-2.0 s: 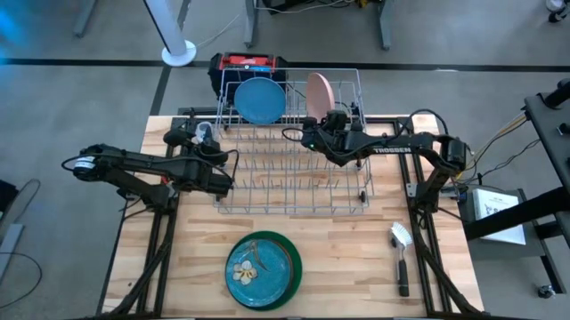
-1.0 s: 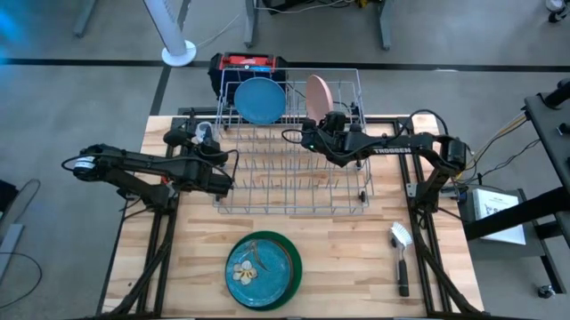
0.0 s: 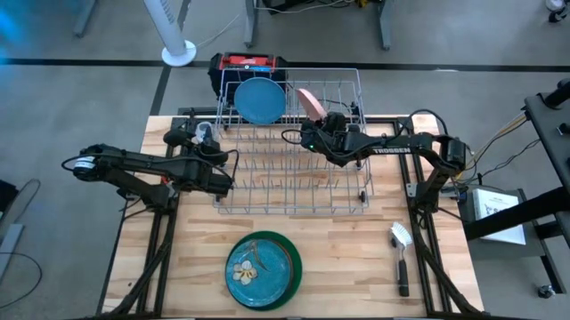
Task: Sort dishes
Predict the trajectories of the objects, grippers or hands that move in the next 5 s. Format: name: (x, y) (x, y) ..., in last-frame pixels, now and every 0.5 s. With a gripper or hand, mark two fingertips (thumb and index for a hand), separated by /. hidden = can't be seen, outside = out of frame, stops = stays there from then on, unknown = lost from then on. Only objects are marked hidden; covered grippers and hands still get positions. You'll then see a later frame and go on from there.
pink plate: (313, 108) (317, 105) (316, 102) (313, 97) (319, 89) (324, 85) (323, 90) (322, 95) (322, 99) stops
robot's right gripper: (322, 117)/(330, 118) (325, 118)/(326, 118) (324, 116)/(326, 116) (324, 103)/(325, 102) (334, 90)/(335, 89) (334, 84)/(334, 82) (332, 88)/(333, 86) (332, 93)/(333, 92) stops

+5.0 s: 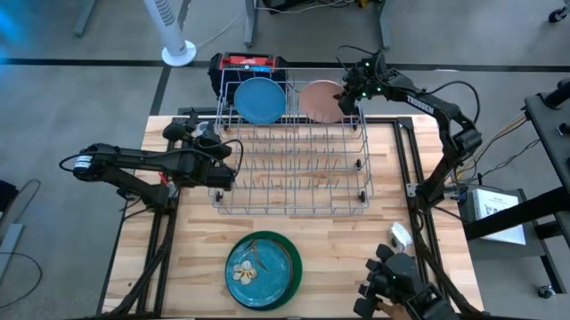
human hand: (378, 304)/(387, 297) (388, 312)/(396, 307) outside outside outside outside outside outside outside outside outside
robot's left gripper: (198, 113)/(210, 120) (198, 113)/(210, 120) (202, 122)/(214, 129) (213, 153)/(223, 162) (222, 201)/(231, 212) (215, 242)/(225, 250) (222, 261)/(233, 270) (231, 276)/(242, 285) (236, 282)/(246, 292) (252, 271)/(258, 283) (253, 288)/(253, 288)
robot's right gripper: (332, 97)/(335, 92) (337, 96)/(342, 88) (348, 100)/(355, 93) (339, 135)/(343, 126) (345, 167)/(348, 158) (340, 202)/(340, 192) (331, 232)/(333, 221) (334, 231)/(335, 220) (342, 228)/(342, 217) (363, 235)/(360, 226) (362, 265)/(362, 264)

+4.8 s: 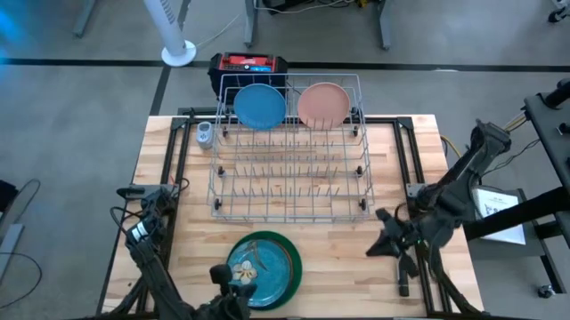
robot's left gripper: (255, 285)/(256, 286) (241, 282)/(241, 282) (220, 264)/(220, 264) (221, 249)/(221, 249) (218, 264)/(218, 264) (221, 263)/(221, 263) (219, 256)/(219, 256) (222, 254)/(222, 254) (223, 253)/(223, 253) stops
robot's right gripper: (367, 255)/(366, 254) (355, 266)/(355, 266) (341, 276)/(341, 276) (327, 274)/(327, 274) (310, 284)/(310, 284) (302, 290)/(302, 290) (294, 285)/(296, 281) (289, 281)/(295, 276) stops

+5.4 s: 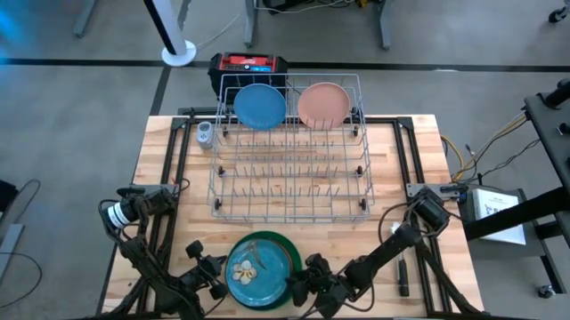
teal flower plate: (258, 273) (257, 272) (256, 271) (259, 275) (263, 279) (266, 280) (266, 279) (266, 278) stops
robot's left gripper: (227, 256)/(227, 256) (229, 257)/(229, 257) (230, 258)/(230, 258) (234, 261)/(234, 261) (236, 259)/(236, 259) (241, 257)/(241, 257) (241, 253)/(241, 253) (239, 254)/(239, 254) (235, 255)/(235, 255) (236, 253)/(236, 253) (231, 252)/(231, 252)
robot's right gripper: (285, 278)/(291, 273) (283, 275)/(289, 271) (281, 274)/(288, 269) (278, 271)/(284, 266) (275, 267)/(281, 262) (275, 266)/(279, 262) (274, 260)/(275, 259) (275, 259)/(276, 258) (275, 255)/(276, 255) stops

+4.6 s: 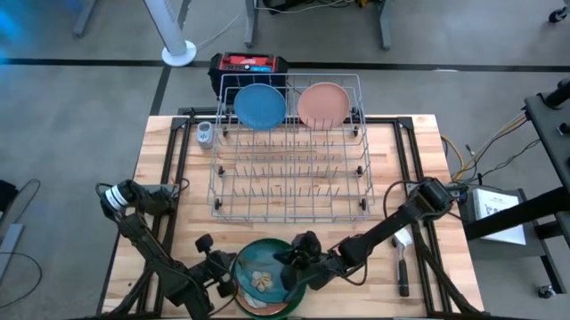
teal flower plate: (268, 273) (270, 276) (283, 233) (298, 199) (313, 168) (329, 138) (336, 130) (346, 128) (351, 131) (352, 133) (339, 132)
robot's left gripper: (237, 254)/(237, 254) (228, 253)/(228, 253) (226, 248)/(226, 248) (228, 218)/(228, 218) (226, 217)/(226, 217) (224, 202)/(224, 202) (218, 181)/(218, 181) (210, 165)/(210, 165) stops
robot's right gripper: (275, 254)/(275, 253) (277, 255)/(278, 254) (294, 222)/(295, 222) (319, 174)/(320, 174) (336, 136)/(336, 136) (348, 127)/(348, 127) (354, 118)/(354, 117) (361, 115)/(362, 115) (367, 119)/(368, 119) stops

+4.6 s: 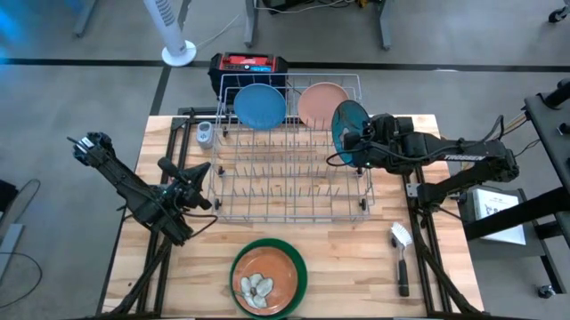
teal flower plate: (352, 133) (336, 132) (320, 130) (305, 128) (289, 135) (287, 137) (288, 139) (293, 140) (288, 145) (285, 146) (283, 148)
robot's right gripper: (366, 122)/(367, 121) (365, 120)/(365, 120) (336, 117)/(336, 117) (318, 119)/(319, 119) (302, 122)/(302, 121) (299, 125)/(300, 125) (302, 130)/(303, 130) (306, 138)/(306, 138) (301, 142)/(301, 142) (297, 145)/(298, 145) (295, 147)/(296, 147)

